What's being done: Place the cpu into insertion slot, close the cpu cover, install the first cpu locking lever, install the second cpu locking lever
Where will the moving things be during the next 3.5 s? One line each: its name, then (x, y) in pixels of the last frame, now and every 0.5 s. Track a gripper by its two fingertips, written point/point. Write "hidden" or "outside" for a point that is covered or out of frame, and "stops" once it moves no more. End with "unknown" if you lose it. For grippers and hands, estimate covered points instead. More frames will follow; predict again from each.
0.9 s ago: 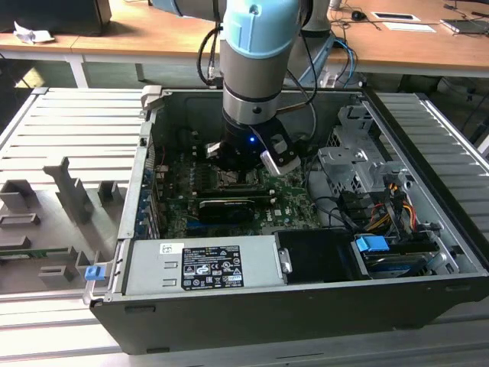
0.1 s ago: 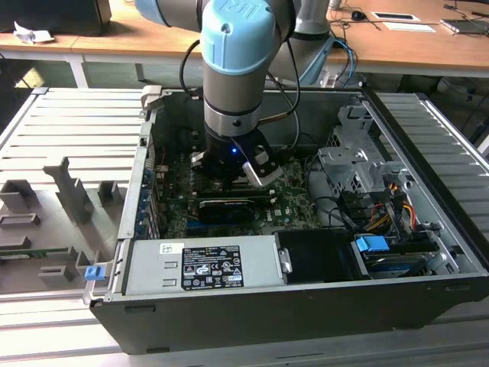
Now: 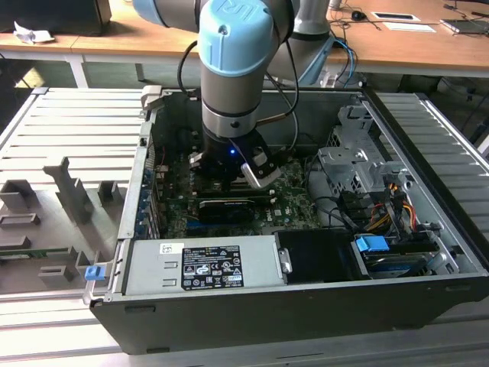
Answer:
gripper: (226, 192)/(225, 192) (222, 192)/(221, 192) (217, 193)/(217, 193) (217, 194)/(217, 194) (217, 193)/(216, 193) (216, 193)/(216, 193) (215, 192)/(215, 192) (215, 186)/(215, 186)

